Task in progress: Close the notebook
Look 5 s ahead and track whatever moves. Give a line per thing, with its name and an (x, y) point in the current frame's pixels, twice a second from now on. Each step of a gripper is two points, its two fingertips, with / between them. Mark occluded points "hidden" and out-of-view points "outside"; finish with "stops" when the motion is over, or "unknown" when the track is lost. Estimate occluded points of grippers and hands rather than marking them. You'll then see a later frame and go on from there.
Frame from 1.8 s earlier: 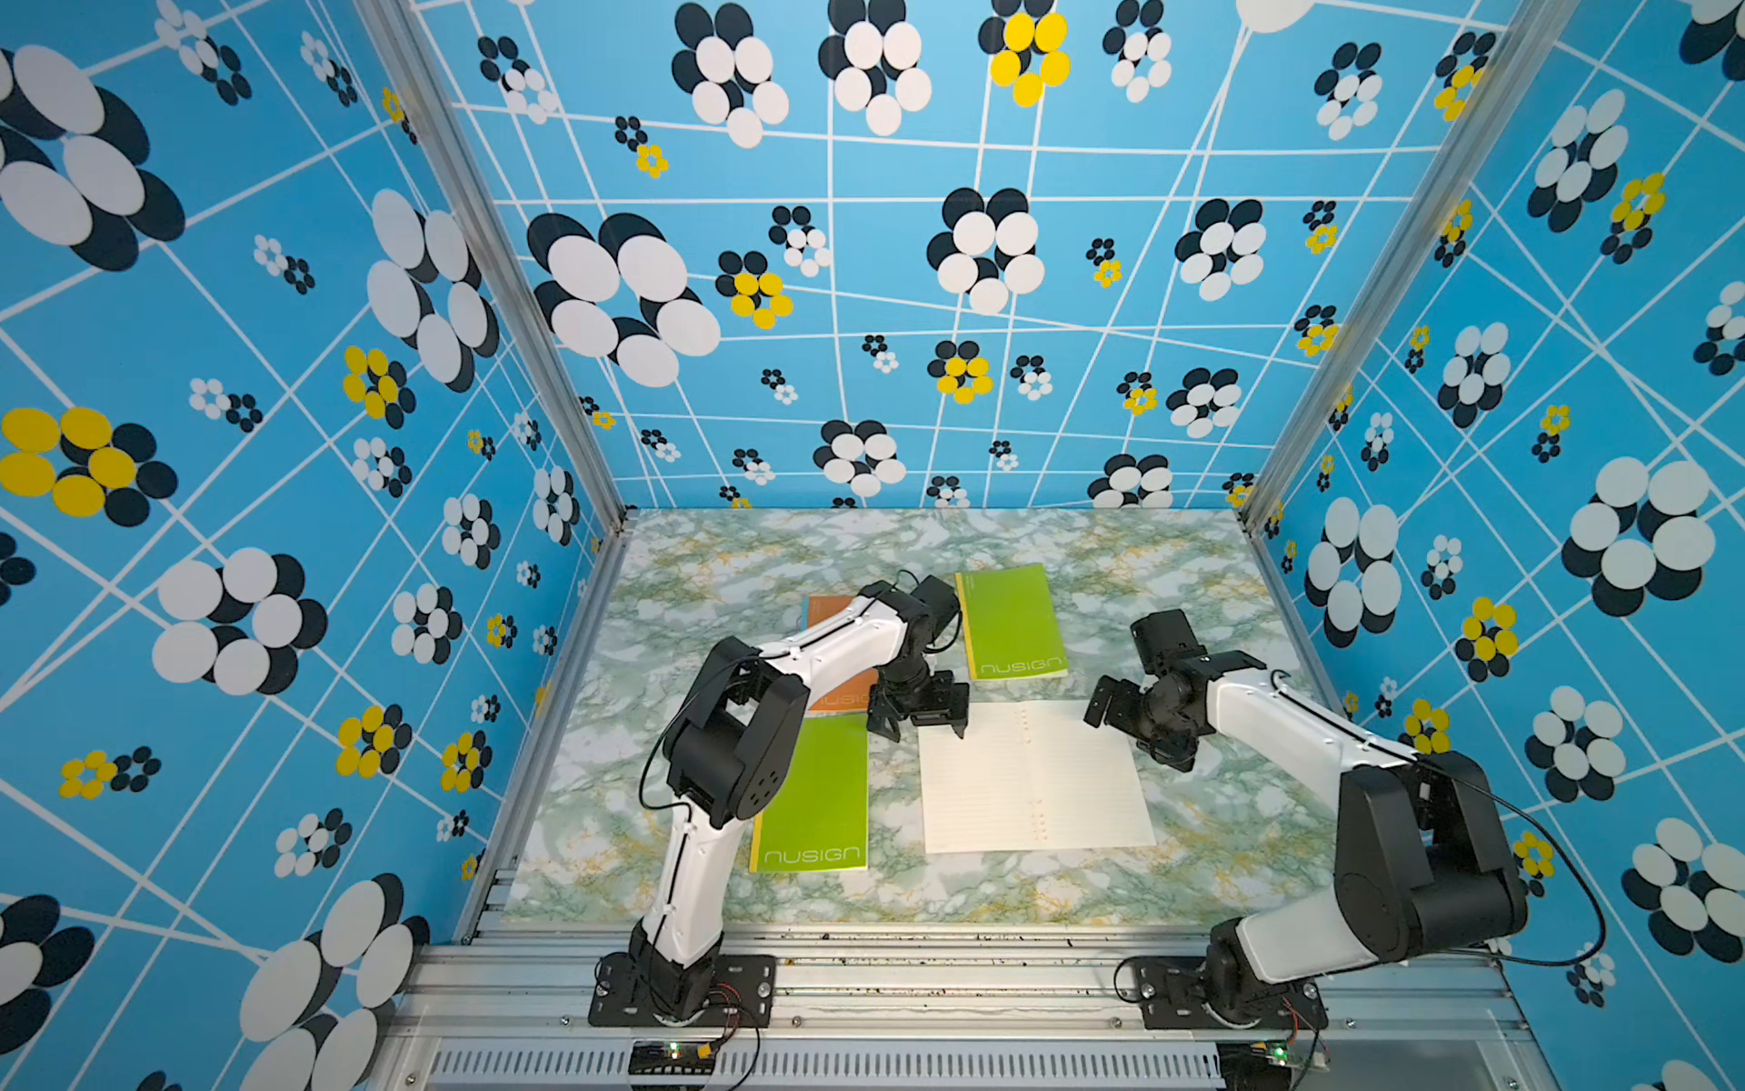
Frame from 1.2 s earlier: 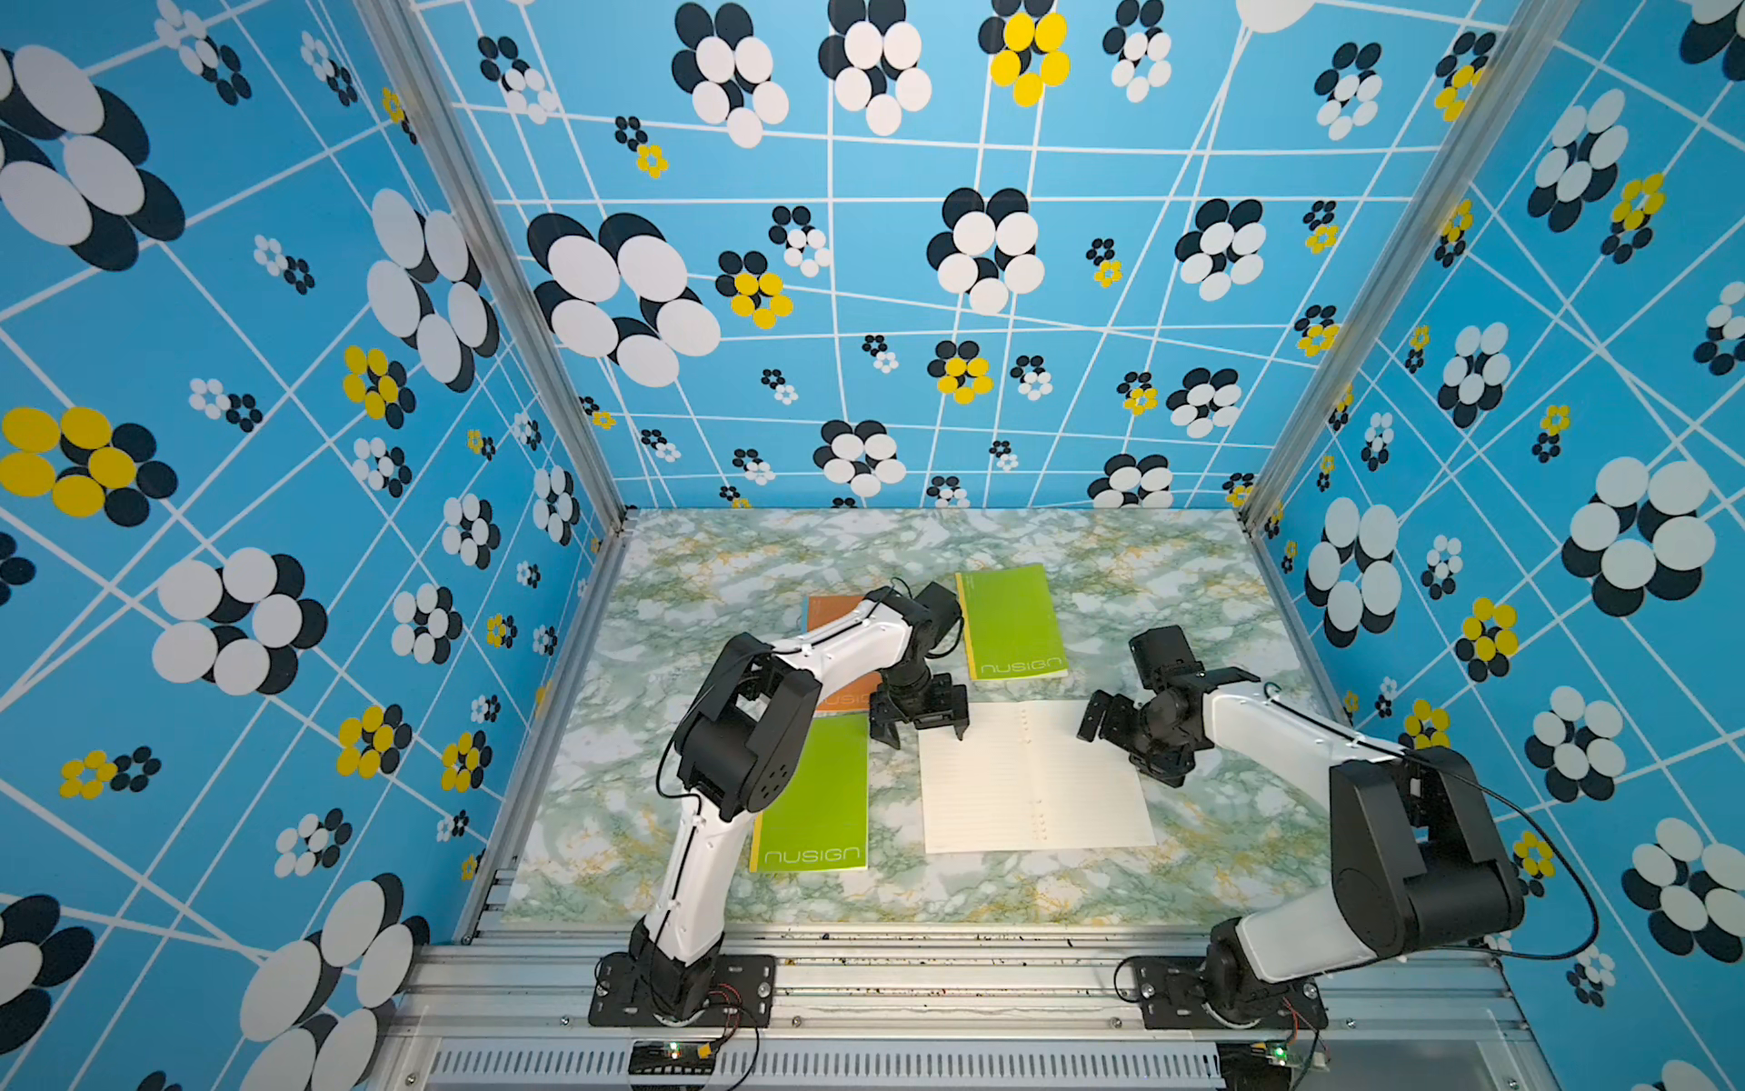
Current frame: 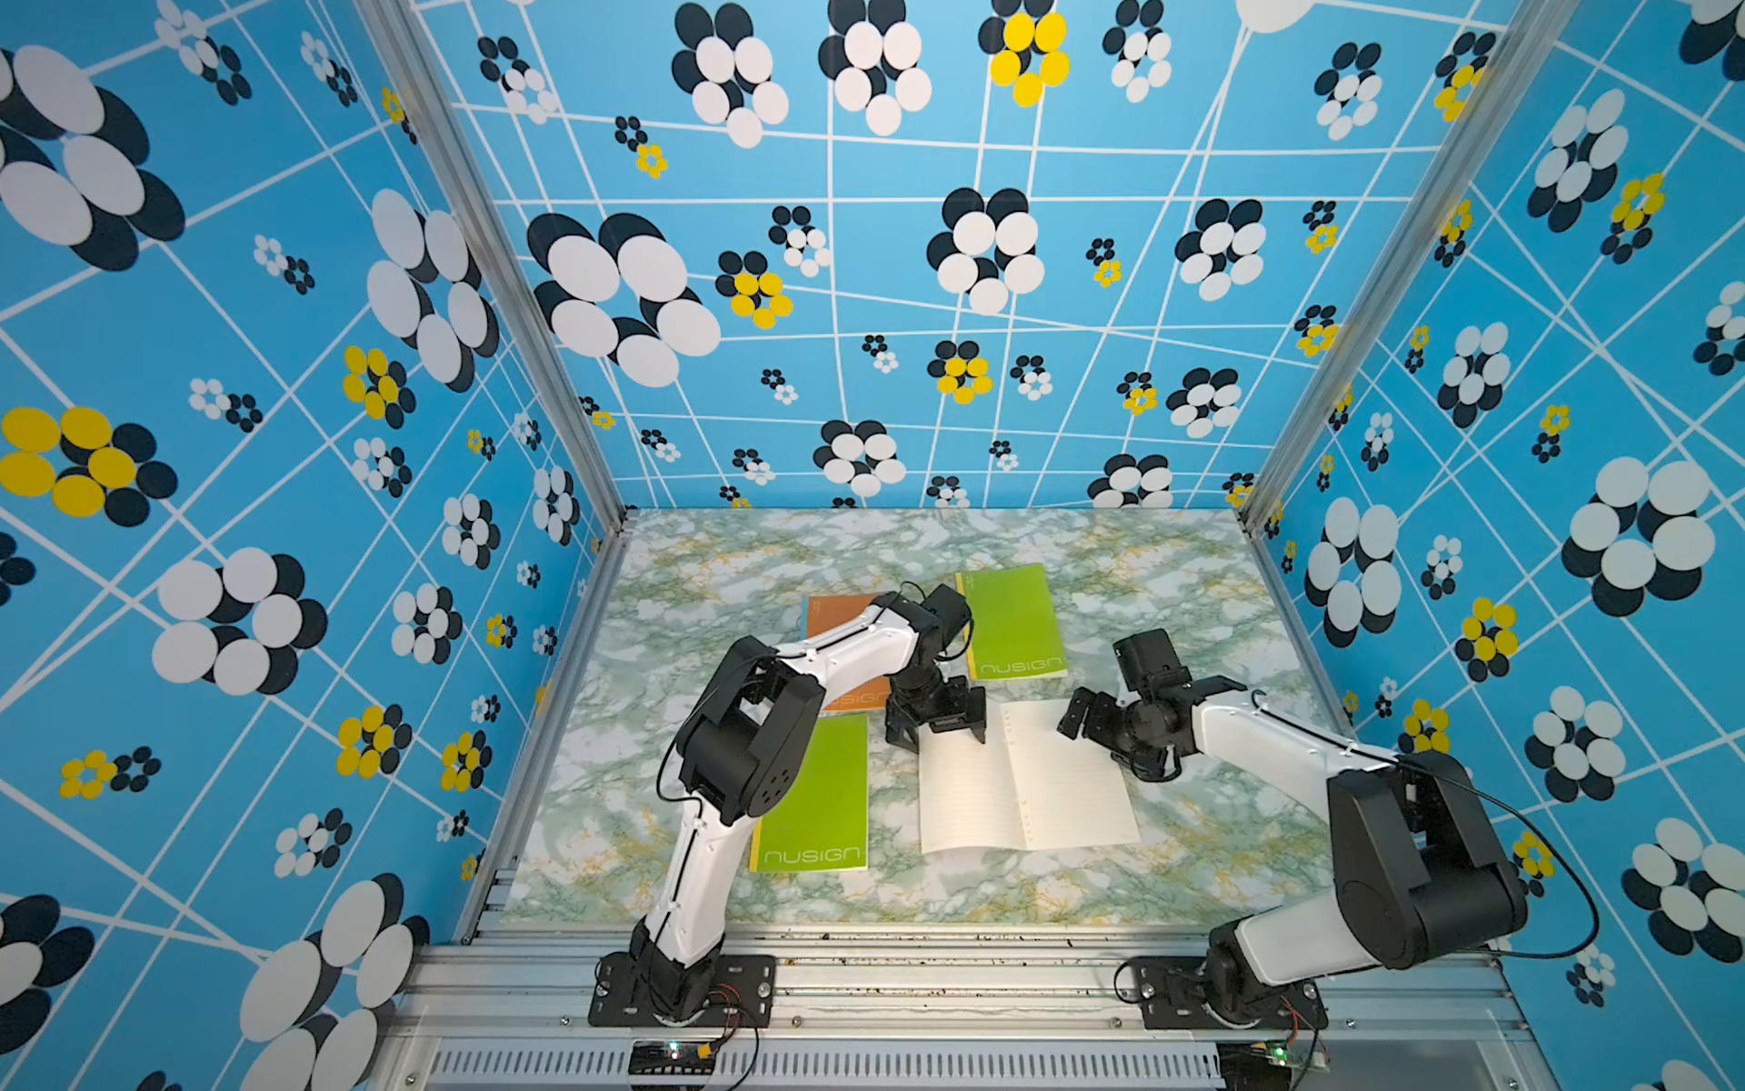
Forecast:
robot's left gripper: (922, 749)/(984, 739) (969, 723)/(1029, 720) (1015, 719)/(1076, 722) (938, 699)/(996, 698) (896, 737)/(954, 734) (888, 749)/(946, 745) (874, 751)/(931, 744) (880, 754)/(937, 748) (896, 767)/(952, 761) (914, 767)/(965, 757) (944, 760)/(989, 753)
robot's right gripper: (1060, 729)/(1118, 761) (1059, 728)/(1117, 759) (1129, 727)/(1189, 770) (1112, 724)/(1170, 765) (1072, 722)/(1129, 756) (998, 723)/(1053, 745) (967, 730)/(1022, 748) (961, 738)/(1018, 755) (961, 738)/(1019, 755) (962, 737)/(1019, 756) (978, 726)/(1035, 747)

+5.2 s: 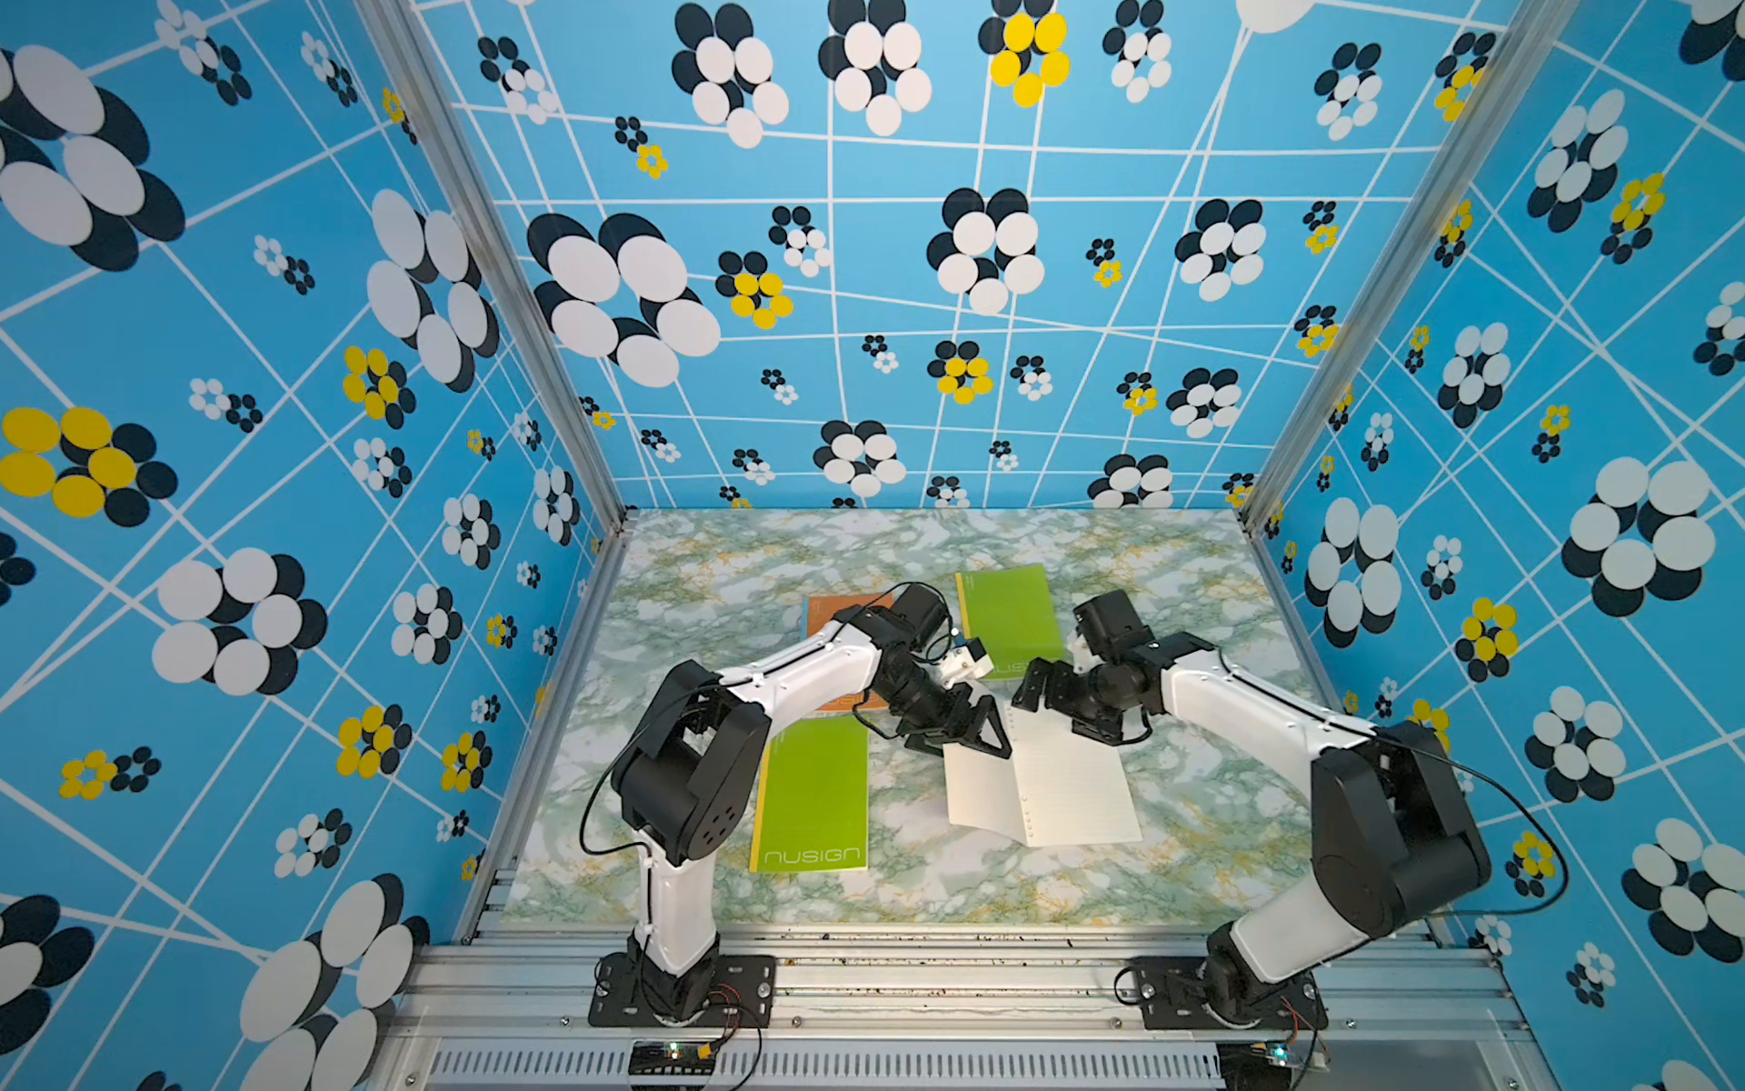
purple notebook: (1033, 769) (1057, 766) (1069, 770) (1073, 772) (1074, 772) (1071, 772) (1054, 775) (1039, 782) stops
robot's left gripper: (963, 755)/(1008, 753) (1032, 750)/(1078, 756) (1059, 780)/(1108, 788) (1048, 783)/(1098, 794) (1038, 772)/(1088, 790) (988, 676)/(1039, 687) (865, 657)/(916, 652) (788, 666)/(838, 653) (730, 663)/(779, 644) (675, 679)/(732, 661) (668, 664)/(729, 653)
robot's right gripper: (1014, 703)/(1072, 729) (1091, 721)/(1149, 760) (1111, 731)/(1167, 772) (1123, 730)/(1182, 772) (1109, 719)/(1163, 761) (1081, 713)/(1134, 750) (1046, 725)/(1102, 755) (1030, 732)/(1087, 760) (1028, 744)/(1087, 771) (1091, 680)/(1156, 703) (1135, 670)/(1208, 676)

